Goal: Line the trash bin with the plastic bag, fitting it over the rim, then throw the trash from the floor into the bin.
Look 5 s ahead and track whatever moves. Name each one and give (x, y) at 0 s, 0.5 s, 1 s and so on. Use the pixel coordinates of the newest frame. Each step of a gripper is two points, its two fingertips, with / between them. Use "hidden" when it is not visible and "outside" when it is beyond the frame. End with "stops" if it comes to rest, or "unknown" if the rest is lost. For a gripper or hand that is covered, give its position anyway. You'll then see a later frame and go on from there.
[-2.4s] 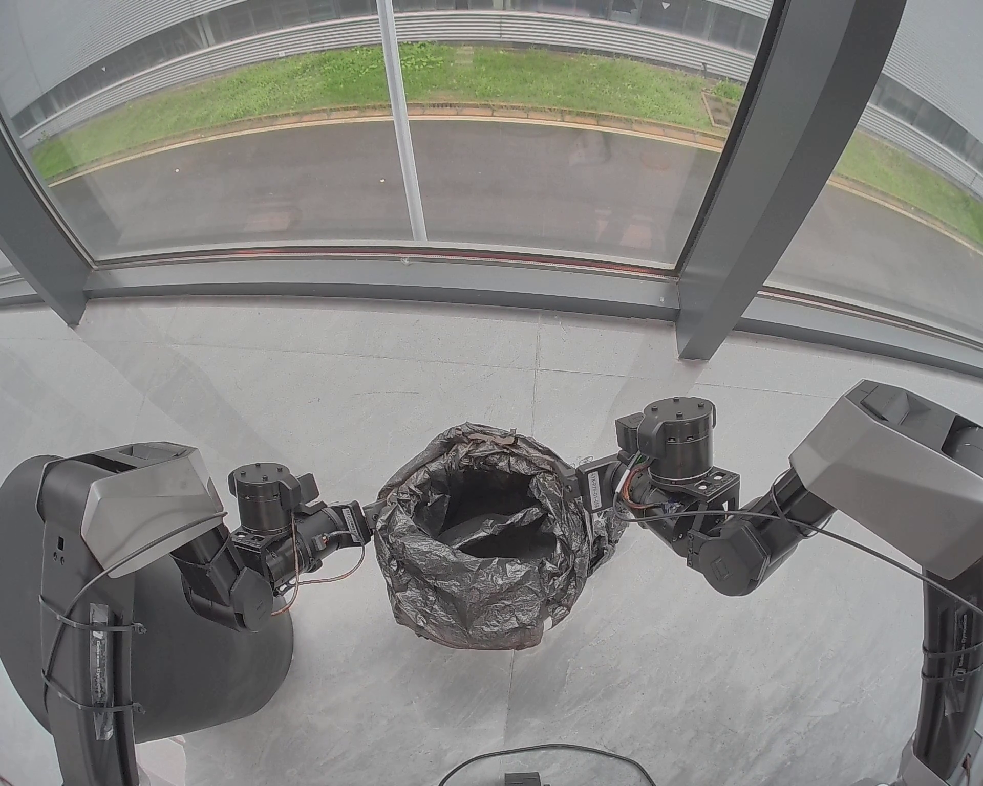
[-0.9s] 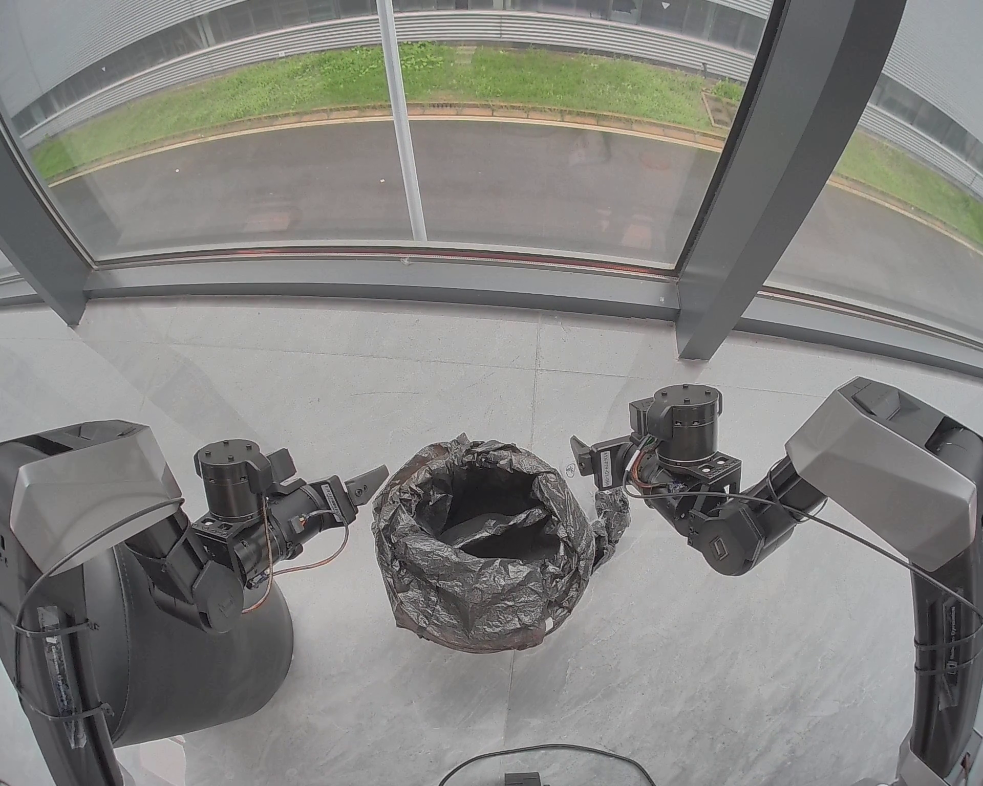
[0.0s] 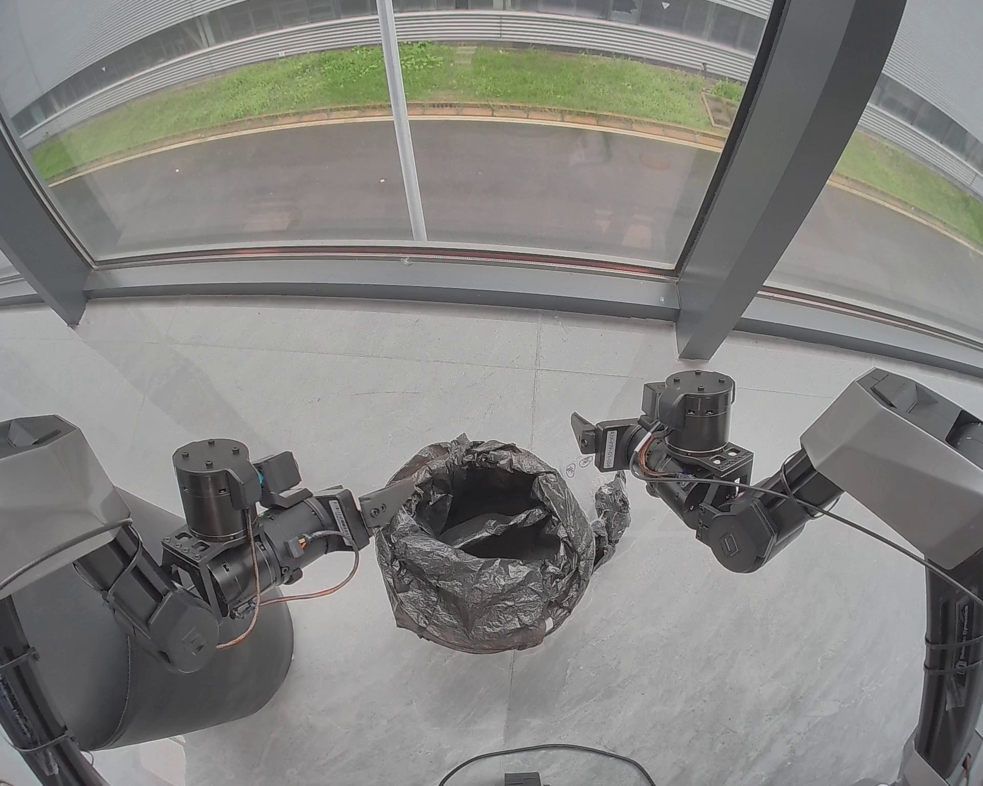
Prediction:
robot's left gripper: (347, 493)/(412, 487) (461, 573)/(529, 567) (484, 597)/(551, 598) (477, 584)/(546, 594) (473, 589)/(542, 603) (476, 544)/(549, 549) (477, 562)/(545, 565) (474, 568)/(542, 570) (470, 513)/(548, 507) (372, 453)/(443, 437) (318, 428)/(374, 404)
robot's right gripper: (578, 417)/(649, 412) (586, 411)/(656, 414) (588, 413)/(657, 416) (586, 420)/(654, 422) (586, 422)/(654, 424) (586, 421)/(654, 422) (585, 425)/(653, 426) (585, 428)/(652, 429) (585, 430)/(652, 432) (590, 399)/(654, 411) (578, 485)/(639, 491)

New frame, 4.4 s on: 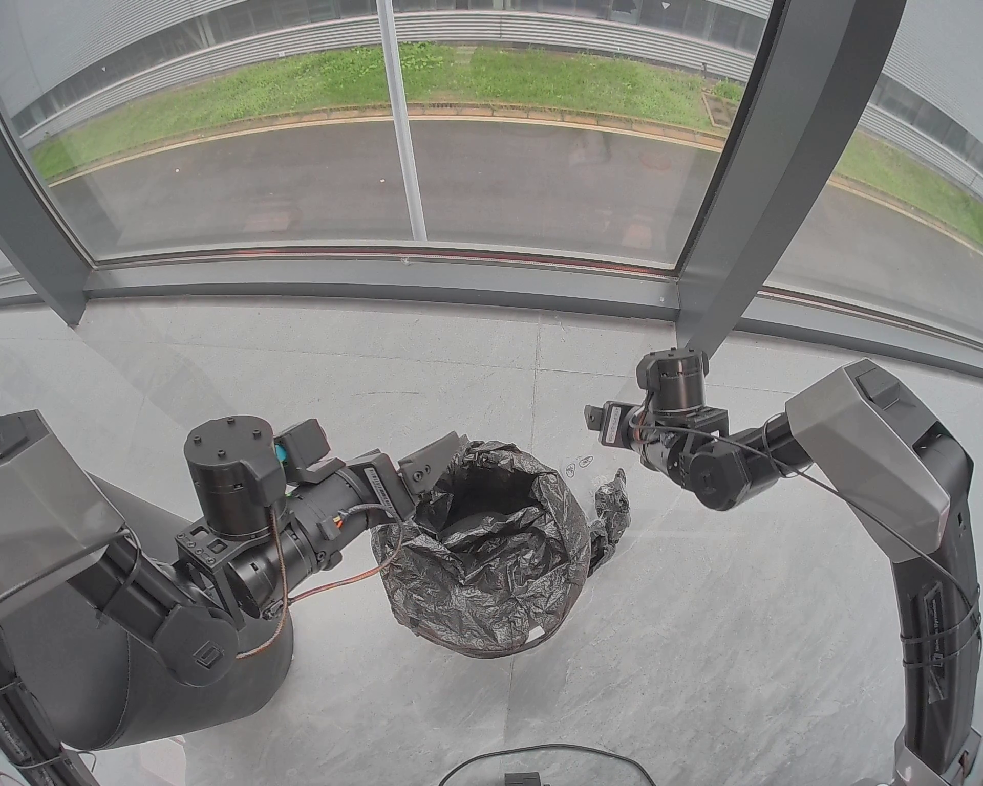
round trash bin: (481, 550) (481, 550) (481, 550) (481, 550) (481, 550) (481, 550) (481, 550) (455, 551) stops
black plastic bin liner: (481, 547) (481, 547) (481, 547) (481, 547) (481, 547) (481, 547) (481, 547) (455, 548) stops
white and black plastic wrapper: (594, 508) (594, 508) (594, 511) (599, 549) (601, 566) stops
robot's left gripper: (384, 458)/(456, 442) (326, 432)/(385, 410) (312, 426)/(366, 400) (314, 429)/(369, 404) (321, 433)/(377, 409) (323, 436)/(380, 412) (322, 434)/(379, 410) (322, 435)/(379, 412) stops
robot's right gripper: (591, 410)/(656, 420) (579, 471)/(641, 478) (585, 535)/(644, 535) (631, 624)/(645, 621) (649, 623)/(654, 622) (646, 565)/(650, 563) (588, 555)/(651, 528) (558, 564)/(614, 528) (564, 570)/(615, 531) (579, 560)/(629, 521) (591, 561)/(641, 525)

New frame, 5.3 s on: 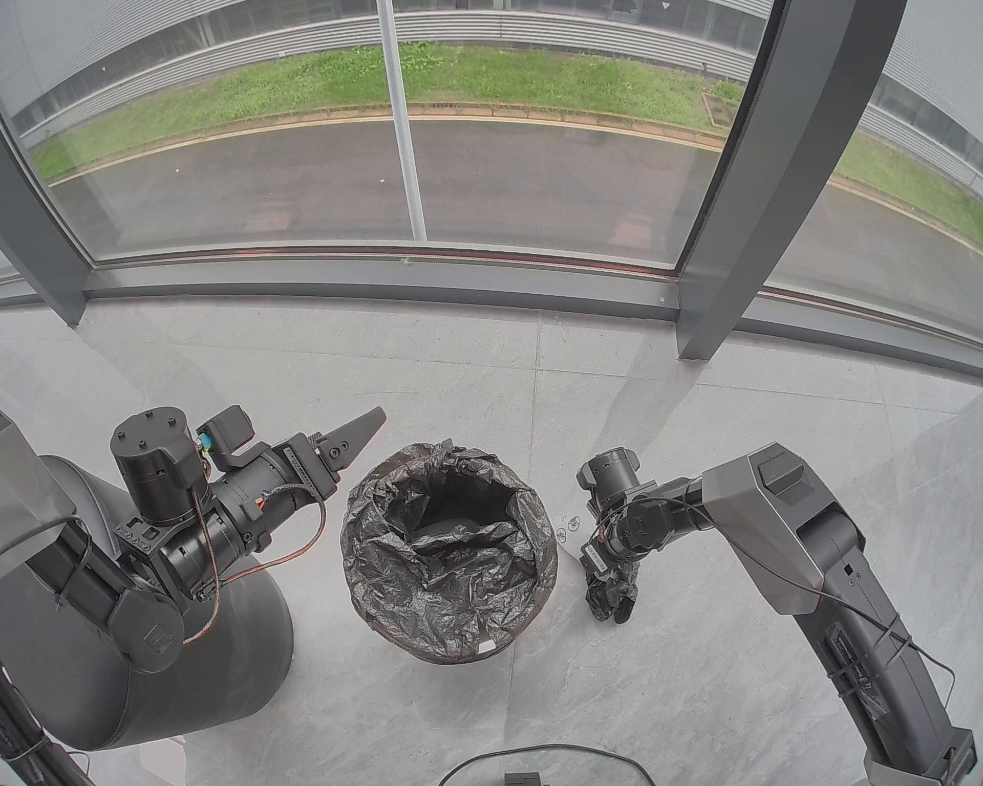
white and black plastic wrapper: (597, 566) (599, 562) (601, 523) (554, 479) (508, 435) (456, 431) (438, 476) (428, 509) (426, 534) (427, 557) (444, 553)
robot's left gripper: (325, 441)/(383, 418) (325, 441)/(383, 419) (326, 441)/(383, 419) (329, 442)/(386, 419) (329, 440)/(386, 418) (331, 442)/(388, 420) (315, 419)/(371, 393) (220, 329)/(268, 292) (112, 305)/(180, 273) (78, 432)/(146, 424) (77, 537)/(138, 534)
robot's right gripper: (591, 560)/(636, 528) (611, 547)/(615, 544) (616, 507)/(619, 504) (632, 429)/(636, 426) (572, 379)/(577, 375) (485, 415)/(490, 410) (472, 464)/(478, 459) (461, 496)/(466, 491) (453, 523)/(458, 519) (455, 543)/(459, 538) (435, 580)/(493, 525)

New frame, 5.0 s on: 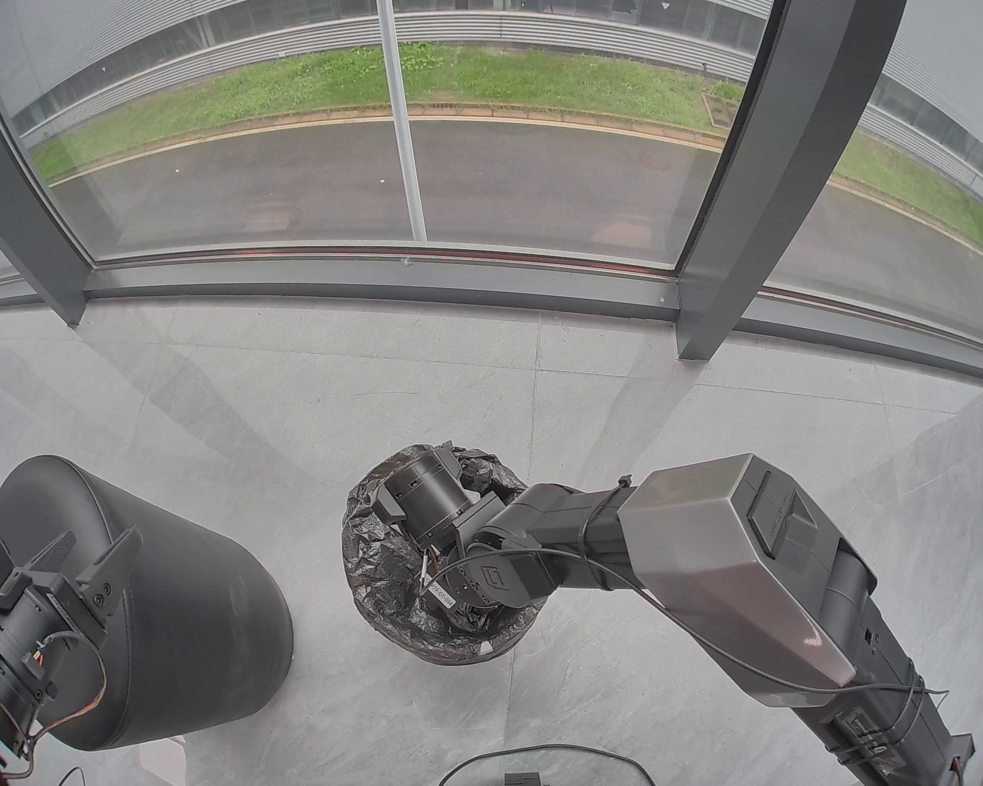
white and black plastic wrapper: (444, 553) (455, 542) (468, 537) (468, 544) stops
robot's left gripper: (77, 537)/(138, 534) (73, 555)/(129, 549) (74, 563)/(129, 556) (73, 566)/(129, 562) (73, 573)/(129, 571) (55, 588)/(118, 593) (35, 660)/(103, 677) (52, 668)/(125, 704) (75, 676)/(149, 728) (55, 673)/(129, 714) (53, 673)/(123, 711)
robot's right gripper: (435, 580)/(493, 525) (420, 573)/(481, 517) (423, 593)/(482, 544) (449, 589)/(506, 545) (457, 578)/(518, 525) (640, 640)/(704, 566) (786, 544)/(866, 471) (961, 540)/outside outside outside (980, 611)/outside

